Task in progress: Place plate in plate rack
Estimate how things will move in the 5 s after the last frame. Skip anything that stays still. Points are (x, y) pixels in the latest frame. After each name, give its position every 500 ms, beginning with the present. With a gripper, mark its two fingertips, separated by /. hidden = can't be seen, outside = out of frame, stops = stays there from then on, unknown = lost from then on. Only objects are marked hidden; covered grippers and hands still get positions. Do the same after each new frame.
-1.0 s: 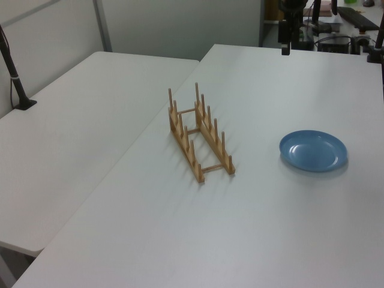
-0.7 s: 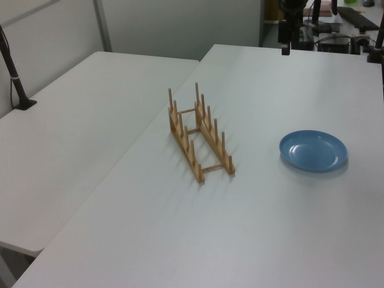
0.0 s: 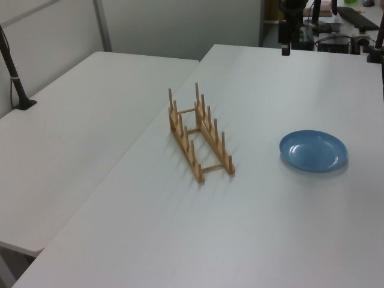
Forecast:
blue plate: (313, 151) (313, 151) (313, 151) (313, 150) (310, 146) (304, 145) (288, 129) (278, 97) (255, 73) (226, 69) (196, 78)
gripper: (295, 42)/(286, 55) (296, 59)/(294, 72) (294, 90)/(297, 104) (296, 109)/(300, 123) (299, 129)/(302, 136) (300, 130)/(300, 131) (286, 110)/(286, 111) (274, 74)/(274, 74) (268, 47)/(268, 47) (235, 37)/(235, 38) (216, 54)/(215, 55)

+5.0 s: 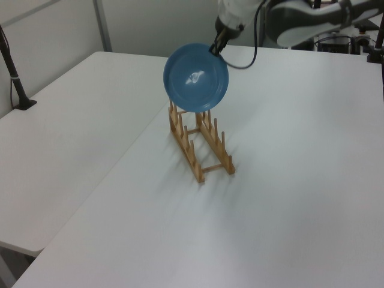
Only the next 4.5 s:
blue plate: (196, 77) (197, 90) (196, 91) (195, 90) (196, 91) (199, 99) (201, 107) (202, 110) stops
gripper: (216, 53)/(216, 54) (215, 65)/(215, 66) (214, 65)/(214, 66) (212, 63)/(211, 64) (211, 62)/(210, 63) (212, 70)/(212, 71) (214, 66)/(208, 80) (215, 59)/(204, 84) (228, 54)/(213, 72) (278, 38)/(269, 50)

